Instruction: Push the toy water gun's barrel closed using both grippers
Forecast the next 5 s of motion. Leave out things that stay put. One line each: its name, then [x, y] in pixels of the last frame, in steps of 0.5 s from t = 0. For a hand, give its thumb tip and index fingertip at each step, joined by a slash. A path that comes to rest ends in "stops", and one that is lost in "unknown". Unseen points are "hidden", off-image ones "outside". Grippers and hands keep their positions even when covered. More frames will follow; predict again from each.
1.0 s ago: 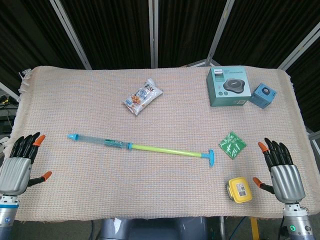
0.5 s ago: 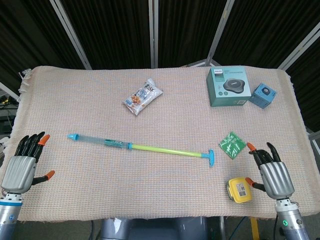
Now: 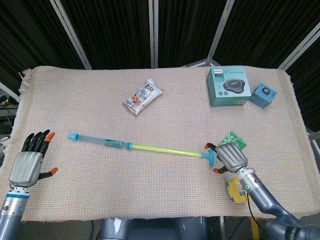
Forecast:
blue and green toy water gun: [141, 147] [141, 147] [141, 147] [141, 147] [143, 145] [147, 144] [149, 144] [150, 143] [151, 143] [153, 142] [157, 142]
left hand: [57, 169]/[54, 133] [57, 167]/[54, 132] [58, 167]/[55, 132] [58, 167]/[57, 132] [62, 164]/[62, 130] [80, 152]/[85, 125] [87, 145]/[92, 126] [90, 139]/[92, 128] [92, 137]/[94, 129] [106, 138]/[108, 130] [124, 140]/[126, 132]
right hand: [214, 170]/[206, 148] [201, 163]/[196, 149] [203, 163]/[198, 151] [201, 160]/[197, 151] [202, 157]/[199, 151] [204, 157]/[203, 150] [206, 157]/[204, 150] [207, 156]/[206, 149] [209, 156]/[207, 149] [198, 153]/[197, 147] [188, 151]/[186, 145]

